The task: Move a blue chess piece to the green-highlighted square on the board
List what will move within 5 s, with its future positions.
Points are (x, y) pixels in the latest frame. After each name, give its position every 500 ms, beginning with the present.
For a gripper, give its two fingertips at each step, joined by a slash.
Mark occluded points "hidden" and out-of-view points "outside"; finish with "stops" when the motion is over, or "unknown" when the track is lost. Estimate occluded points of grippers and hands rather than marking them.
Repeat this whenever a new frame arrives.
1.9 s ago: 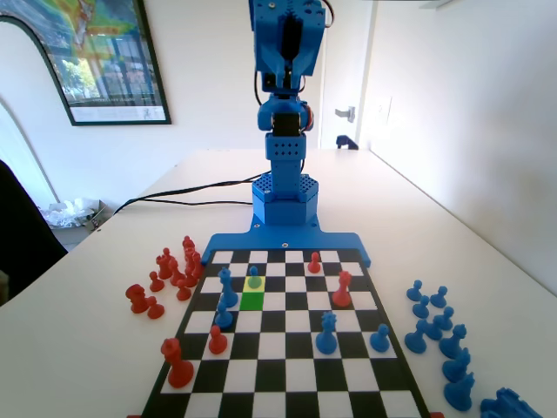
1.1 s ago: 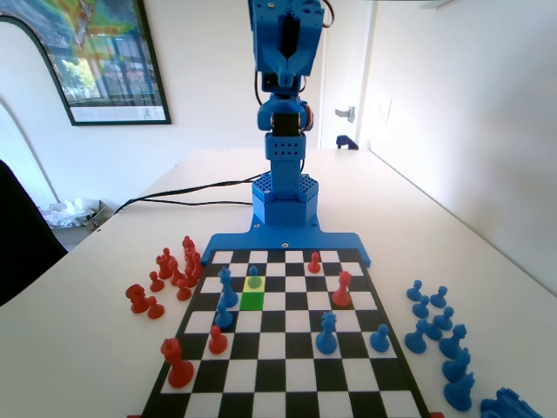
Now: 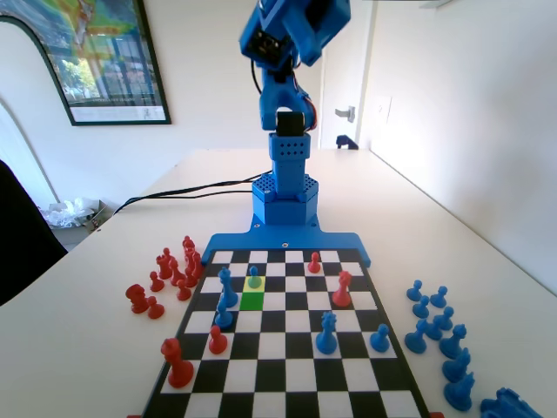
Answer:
gripper: (309, 94)/(309, 94) (285, 174)/(285, 174) (269, 231)/(269, 231) (273, 260)/(274, 259) (284, 254)/(285, 251) (274, 258)/(276, 254) (260, 271)/(263, 267) (255, 283)/(259, 278) (254, 289)/(258, 283) stops

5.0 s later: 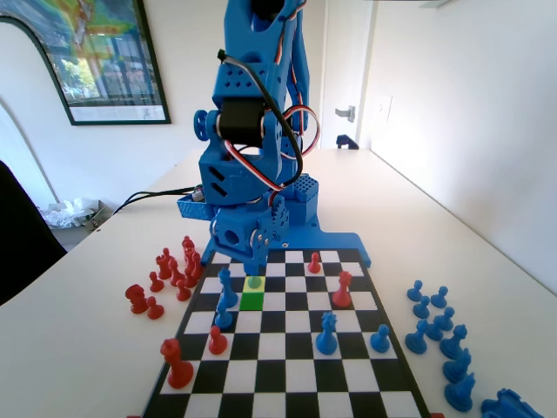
blue chess pawn: (254, 278) (254, 278) (254, 277) (253, 277) (258, 265) (253, 271) (252, 283) (250, 294) stops
gripper: (255, 290)/(259, 284) (256, 292)/(260, 287) (254, 293)/(257, 289) (251, 294)/(252, 292) (259, 279)/(260, 277) (248, 289)/(249, 287) (250, 303)/(251, 301) (245, 313)/(246, 311) (248, 312)/(250, 310) (248, 304)/(254, 296) (260, 272)/(260, 272)

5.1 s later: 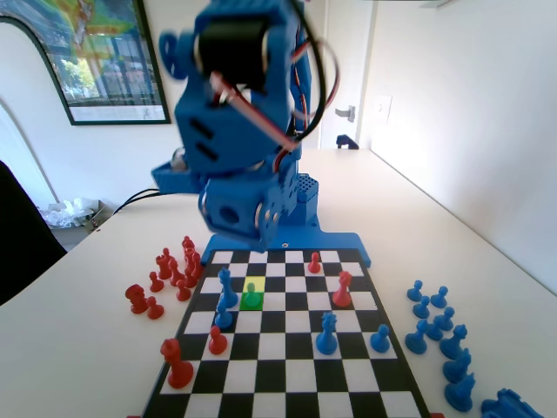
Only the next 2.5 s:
gripper: (264, 264)/(264, 264) (277, 167)/(277, 167) (282, 121)/(282, 121) (281, 109)/(281, 109) stops

